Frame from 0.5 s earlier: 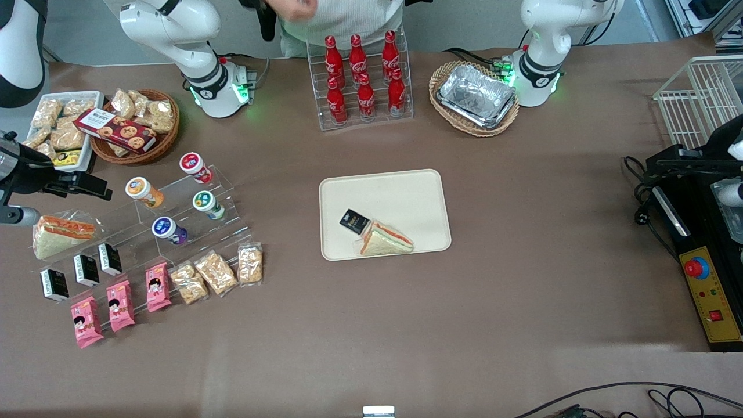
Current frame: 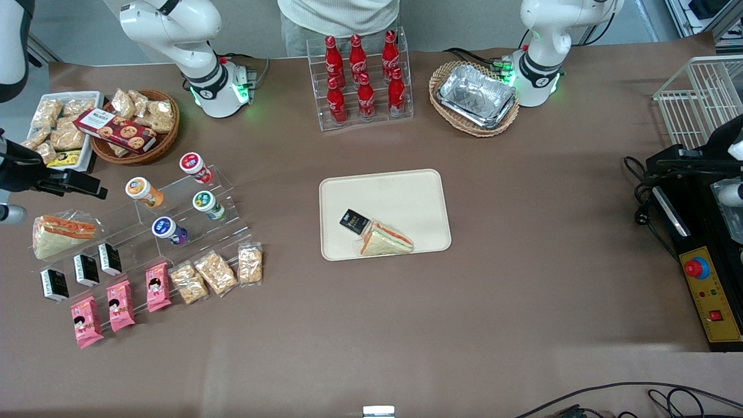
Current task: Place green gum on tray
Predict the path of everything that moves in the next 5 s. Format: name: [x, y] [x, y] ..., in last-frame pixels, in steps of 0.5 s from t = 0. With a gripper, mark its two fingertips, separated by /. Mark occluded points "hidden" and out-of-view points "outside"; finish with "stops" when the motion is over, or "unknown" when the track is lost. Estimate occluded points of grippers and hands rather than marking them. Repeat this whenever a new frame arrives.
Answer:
green gum bottle: [208, 204] [208, 204] [208, 204] [208, 204] [208, 204] [208, 204] [208, 204] [206, 203] [198, 199] [186, 193] [161, 178]
gripper: [67, 192]/[105, 195] [98, 182]/[137, 181] [124, 158]/[162, 157] [150, 182]/[185, 180] [172, 197]/[204, 196] [187, 206]/[217, 205] [191, 205]/[220, 204] [198, 204]/[221, 204] [199, 207]/[218, 205] [168, 189]/[190, 187] [132, 167]/[158, 165]

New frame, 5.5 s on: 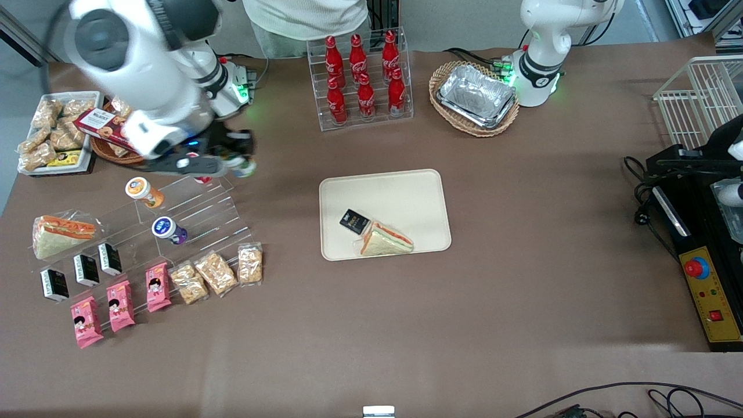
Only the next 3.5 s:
green gum bottle: [240, 165] [308, 179] [331, 186] hidden hidden hidden [336, 190] [336, 190]
gripper: [223, 156]/[248, 157] [292, 171]/[315, 171] [314, 189]/[334, 188] [332, 190]/[350, 190] [330, 190]/[352, 190] [326, 191]/[355, 191] [288, 192]/[321, 192] [187, 185]/[227, 186]

